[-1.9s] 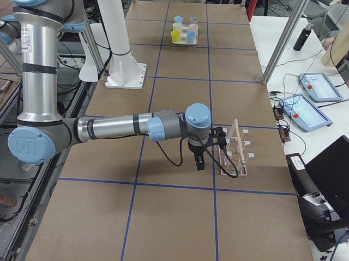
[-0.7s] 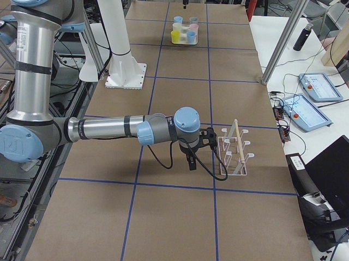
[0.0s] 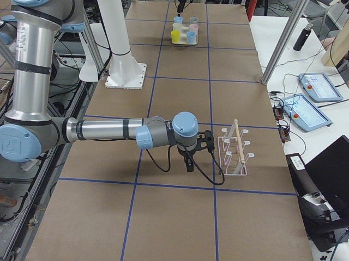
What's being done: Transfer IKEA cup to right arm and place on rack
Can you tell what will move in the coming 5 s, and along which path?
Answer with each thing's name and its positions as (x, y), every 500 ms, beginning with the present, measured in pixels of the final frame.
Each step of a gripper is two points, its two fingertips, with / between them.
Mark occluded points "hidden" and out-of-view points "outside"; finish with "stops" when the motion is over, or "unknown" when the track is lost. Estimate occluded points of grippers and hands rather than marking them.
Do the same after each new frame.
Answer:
light blue cup: (178, 21) (178, 21) (180, 18) (188, 9) (189, 17) (191, 26) (192, 35) (192, 44) (193, 47) (193, 41) (193, 35)
robot's left gripper: (180, 14)/(178, 18) (178, 18)/(176, 21) (180, 19)/(180, 19) (187, 6)/(187, 6) (194, 6)/(195, 6) (195, 16)/(195, 16) (190, 36)/(190, 36) (189, 49)/(189, 49) (192, 50)/(192, 50) (193, 45)/(193, 44) (191, 38)/(192, 38)
robot's right gripper: (186, 149)/(190, 168) (186, 150)/(189, 168) (187, 150)/(190, 168) (190, 143)/(192, 161) (200, 128)/(203, 145) (208, 109)/(210, 125) (209, 88)/(210, 103) (205, 69)/(205, 83) (199, 56)/(198, 71) (193, 40)/(191, 55) (191, 33)/(188, 47)

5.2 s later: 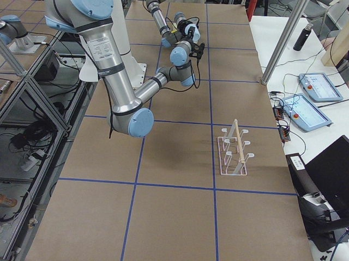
light blue cup: (193, 33) (189, 31) (189, 33) (198, 44) (207, 55) (217, 72) (228, 98) (229, 114) (224, 123) (222, 127) (222, 128)
robot's left gripper: (189, 38)/(189, 37) (185, 38)/(185, 37) (184, 38)/(185, 37) (184, 40)/(188, 34) (189, 40)/(195, 26) (191, 42)/(197, 28) (192, 43)/(198, 31) stops
robot's right gripper: (193, 31)/(190, 45) (195, 28)/(191, 42) (194, 28)/(190, 41) (193, 29)/(190, 39) (202, 37)/(199, 47) (220, 69)/(220, 80) (231, 95)/(232, 107) (235, 107)/(237, 119) (229, 115)/(230, 127) (226, 118)/(227, 130) (227, 120)/(228, 132)

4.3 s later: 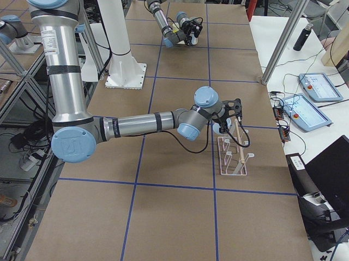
light blue cup: (221, 126) (222, 128) (223, 131) (223, 133) stops
robot's left gripper: (192, 45)/(198, 33) (192, 45)/(198, 33) (191, 45)/(198, 33) (191, 46)/(197, 33) (191, 46)/(197, 33) (196, 46)/(201, 33) (211, 40)/(214, 30) (227, 21)/(228, 16) (225, 10)/(224, 12) (215, 6)/(213, 11) (203, 9)/(202, 13)
robot's right gripper: (227, 118)/(228, 130) (226, 120)/(228, 131) (228, 123)/(230, 135) (226, 126)/(227, 137) (228, 127)/(229, 138) (228, 123)/(230, 138) (228, 119)/(230, 135) (224, 122)/(226, 138) (221, 123)/(222, 139) (219, 122)/(220, 138) (218, 122)/(219, 137)

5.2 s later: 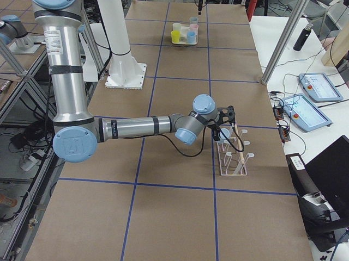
grey cup: (194, 21) (194, 19) (195, 17) (196, 15) (198, 9) (198, 9) (195, 21) (193, 32) (194, 28) (196, 23) (193, 20)
robot's left gripper: (199, 12)/(198, 16) (195, 18)/(194, 22) (193, 20)/(193, 22) (195, 12)/(195, 12) (195, 3)/(195, 3) (198, 5)/(198, 5) (195, 20)/(195, 20) (191, 31)/(191, 31) (194, 32)/(194, 32) (194, 28)/(194, 28) (187, 24)/(187, 24)
robot's right gripper: (217, 121)/(219, 137) (217, 121)/(219, 137) (217, 121)/(219, 137) (217, 121)/(219, 137) (218, 117)/(217, 133) (219, 102)/(217, 118) (217, 79)/(214, 94) (206, 60)/(203, 75) (201, 43)/(197, 58) (194, 26)/(190, 42) (186, 20)/(183, 35)

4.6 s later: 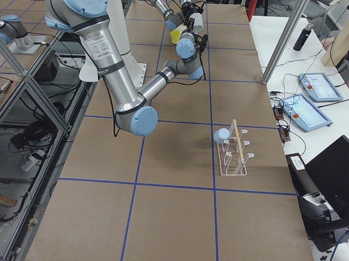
grey cup: (197, 22) (191, 20) (186, 17) (182, 16) (182, 15) (181, 15) (191, 25) (203, 38) (212, 63) (219, 92) (226, 120)
robot's left gripper: (193, 27)/(193, 26) (185, 24)/(185, 23) (181, 23)/(181, 23) (178, 23)/(178, 22) (177, 23)/(177, 22) (178, 22)/(179, 20) (182, 25)/(189, 12) (191, 26)/(197, 13) (194, 33)/(200, 21) (194, 35)/(200, 24) (194, 36)/(200, 25)
robot's right gripper: (192, 23)/(188, 39) (185, 19)/(182, 35) (183, 15)/(179, 30) (183, 12)/(180, 27) (184, 12)/(180, 27) (183, 14)/(181, 24) (185, 13)/(183, 24) (202, 29)/(199, 40) (214, 62)/(211, 74) (223, 90)/(221, 103) (225, 116)/(226, 128)

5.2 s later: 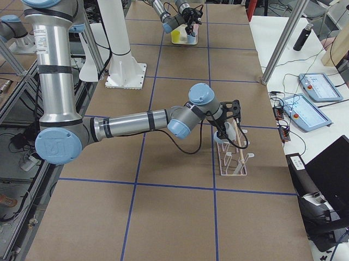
grey cup: (229, 132) (228, 137) (228, 142) (229, 143) (229, 144) (230, 145) (231, 145) (229, 146) (226, 147) stops
robot's right gripper: (226, 123)/(227, 136) (226, 130)/(228, 142) (226, 132)/(227, 144) (227, 133)/(228, 145) (227, 134)/(229, 145) (227, 135)/(228, 146) (229, 136)/(231, 148) (230, 135)/(231, 147) (228, 137)/(229, 148) (226, 133)/(227, 149) (223, 126)/(224, 142)

